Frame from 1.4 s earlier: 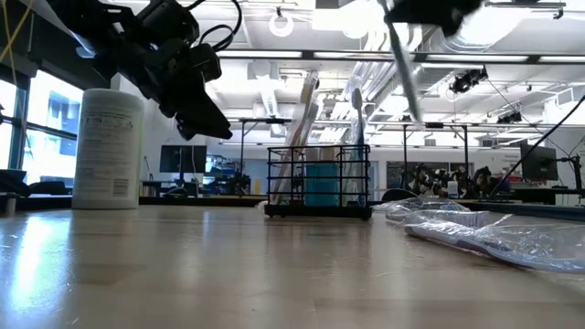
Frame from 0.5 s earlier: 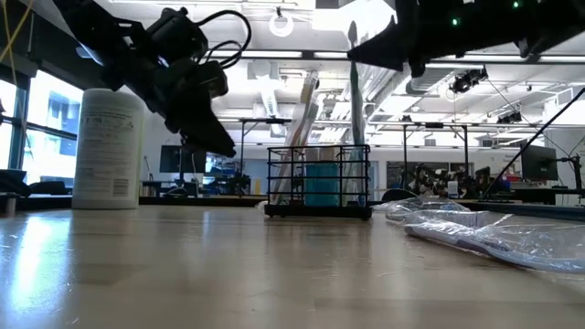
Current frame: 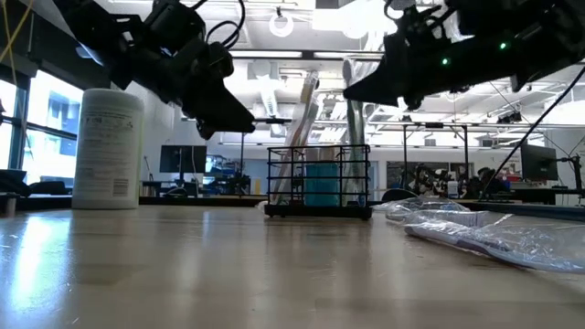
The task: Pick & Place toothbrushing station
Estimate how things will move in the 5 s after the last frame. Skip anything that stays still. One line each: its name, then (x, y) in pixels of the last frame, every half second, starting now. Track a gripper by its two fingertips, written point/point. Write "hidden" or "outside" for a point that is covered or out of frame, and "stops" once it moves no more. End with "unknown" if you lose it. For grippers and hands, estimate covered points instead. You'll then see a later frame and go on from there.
green wrapped toothbrush: (354, 130) (352, 135) (349, 140) (347, 144) stops
purple wrapped toothbrush: (439, 218) (439, 218) (439, 218) (439, 218) (439, 218) (439, 218) (440, 218) (441, 218) (445, 209) (457, 164) (469, 119)
robot's left gripper: (254, 131)/(253, 122) (255, 129)/(254, 120) (255, 130)/(253, 121) (254, 131)/(253, 122) (254, 131)/(253, 122) (252, 134)/(250, 125) (251, 134)/(251, 125) (246, 141)/(245, 132) (246, 142)/(245, 132) (245, 141)/(244, 131) (241, 116)/(236, 98)
robot's right gripper: (343, 93)/(343, 93) (337, 115)/(337, 115) (338, 127)/(341, 128) (334, 121)/(342, 126) (348, 85)/(354, 93) (406, 69)/(396, 94) (430, 113)/(425, 138) (403, 201)/(415, 210) (418, 232)/(429, 231) (444, 234)/(445, 233) (474, 162)/(474, 162)

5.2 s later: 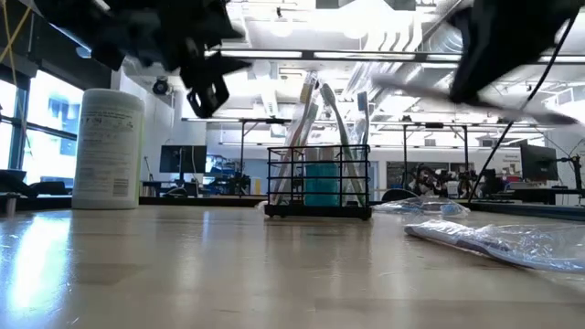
purple wrapped toothbrush: (473, 101) (410, 49) (364, 16) (347, 12) (333, 9) (333, 7) (329, 0) hidden (315, 11) (308, 13) (305, 13)
robot's left gripper: (249, 69)/(242, 44) (259, 26)/outside (262, 29)/outside (266, 19)/outside (275, 32)/outside (298, 25)/outside (290, 6)/outside (292, 18)/(292, 13) (310, 45)/(309, 42) (305, 52)/(305, 51) (300, 56)/(300, 55)
robot's right gripper: (455, 108)/(454, 107) outside (335, 2)/outside outside (300, 9)/(300, 7) (304, 6)/(303, 4) (304, 5)/outside outside outside outside outside

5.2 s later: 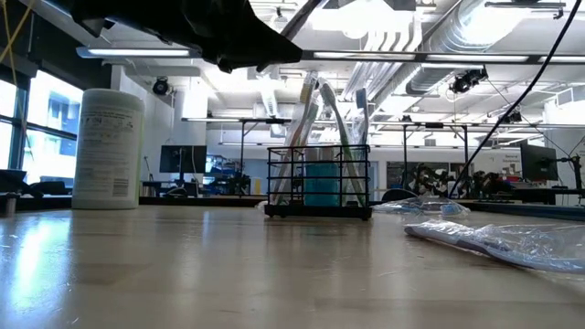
purple wrapped toothbrush: (303, 14) (303, 13) (299, 9) (299, 8) (300, 9) (356, 31) (380, 57) (370, 84) (363, 108) (358, 129) (356, 142)
robot's left gripper: (300, 55)/(301, 54) (300, 53)/(301, 52) (302, 44)/(303, 44) (302, 46)/(302, 45) (300, 51)/(302, 49) (297, 56)/(304, 48) (291, 61)/(301, 51) (261, 71)/(271, 63) (254, 77)/(264, 69) (252, 83)/(261, 75) (249, 87)/(258, 80)
robot's right gripper: outside outside outside outside outside outside (379, 44)/(380, 44) (368, 60)/(368, 61) (357, 97)/(358, 97) (354, 117)/(354, 117) (348, 130)/(349, 130)

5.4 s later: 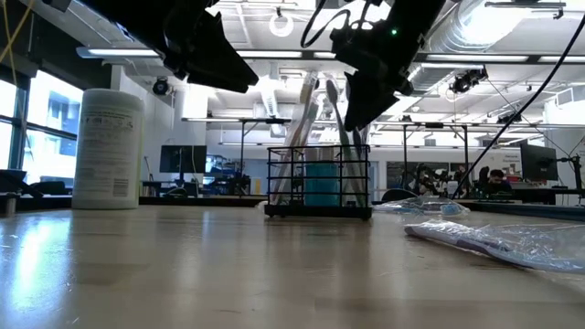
blue wrapped toothbrush: (422, 207) (422, 207) (422, 207) (422, 207) (422, 207) (422, 207) (425, 206) (428, 206) (471, 144) (475, 58) hidden
robot's left gripper: (248, 88)/(257, 82) (248, 89)/(257, 82) (247, 91)/(255, 84) (246, 95)/(252, 86) (238, 108)/(242, 100) (238, 107)/(242, 101) (239, 106)/(241, 102) (239, 107)/(239, 102) (253, 78)/(245, 78) outside outside
robot's right gripper: (346, 129)/(353, 130) (352, 99)/(360, 103) (439, 99)/(444, 102) (429, 127)/(436, 126) (427, 176)/(440, 176) (426, 211)/(439, 209) (437, 226)/(448, 224) (454, 221)/(454, 221) (496, 158)/(497, 158) (490, 67)/(490, 67) outside

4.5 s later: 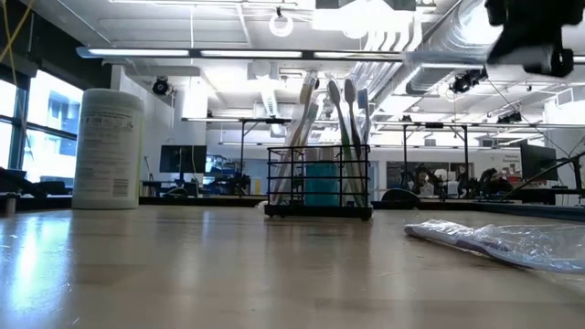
blue wrapped toothbrush: (475, 58) hidden hidden hidden hidden hidden hidden hidden (226, 2) (242, 38) (261, 70)
robot's left gripper: outside outside outside outside outside outside outside outside outside (256, 16)/(255, 15) (269, 66)/(269, 65)
robot's right gripper: (490, 67)/(490, 67) outside outside outside outside outside outside outside outside outside outside

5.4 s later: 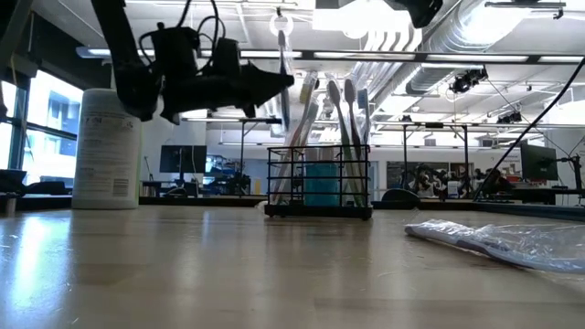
blue wrapped toothbrush: (284, 80) (286, 108) (286, 139) (287, 142) (289, 143) (289, 143) (291, 144) (293, 145) (295, 146) stops
robot's left gripper: (295, 79)/(295, 78) (297, 110)/(297, 110) (297, 139)/(297, 138) (300, 143)/(300, 143) (300, 144)/(300, 141) (300, 144)/(300, 140) (307, 137)/(307, 132) (307, 145)/(308, 140) (307, 149)/(308, 138) (304, 154)/(307, 138) (304, 148)/(307, 131)

